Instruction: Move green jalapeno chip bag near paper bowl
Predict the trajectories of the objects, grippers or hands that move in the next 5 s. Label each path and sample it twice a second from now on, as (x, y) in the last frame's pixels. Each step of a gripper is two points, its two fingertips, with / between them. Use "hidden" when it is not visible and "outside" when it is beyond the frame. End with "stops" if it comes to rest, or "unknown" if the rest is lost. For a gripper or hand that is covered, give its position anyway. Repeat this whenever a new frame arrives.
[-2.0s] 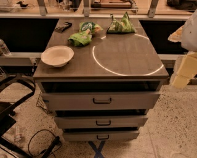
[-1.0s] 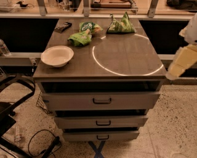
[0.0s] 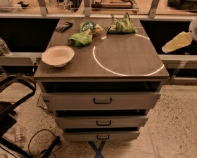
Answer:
green jalapeno chip bag: (121, 25) (121, 25) (121, 25) (121, 25) (121, 25) (121, 25) (121, 25) (121, 25) (119, 25) (116, 23) (115, 23)
robot gripper: (164, 50)/(165, 48) (163, 44)/(163, 42) (150, 40)/(150, 37) (135, 34)/(135, 31) (128, 30)/(128, 28) (121, 26)/(122, 24) (112, 28)/(115, 24) (109, 30)/(114, 24) (108, 29)/(115, 23) (112, 26)/(116, 22) (114, 25)/(117, 21)

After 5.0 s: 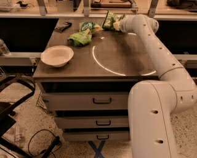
green jalapeno chip bag: (115, 23) (116, 22) (116, 22) (122, 16) (134, 8) (142, 10) (143, 19) (131, 27) (117, 33) (105, 38) (98, 42)
robot gripper: (114, 25)/(117, 21) (115, 24)/(117, 20) (115, 23)/(117, 20) (122, 16)/(124, 13) (133, 7)/(135, 3) (142, 9)/(143, 4) (144, 17)/(145, 13) (133, 25)/(134, 21) (122, 31)/(123, 26) (112, 35)/(113, 29) (106, 38)/(107, 32)

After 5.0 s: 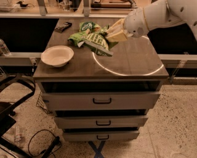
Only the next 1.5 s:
green jalapeno chip bag: (98, 42) (95, 43) (93, 44) (93, 44)
robot gripper: (106, 38)/(107, 32) (103, 39)/(103, 33) (101, 40)/(101, 34) (100, 41)/(101, 35)

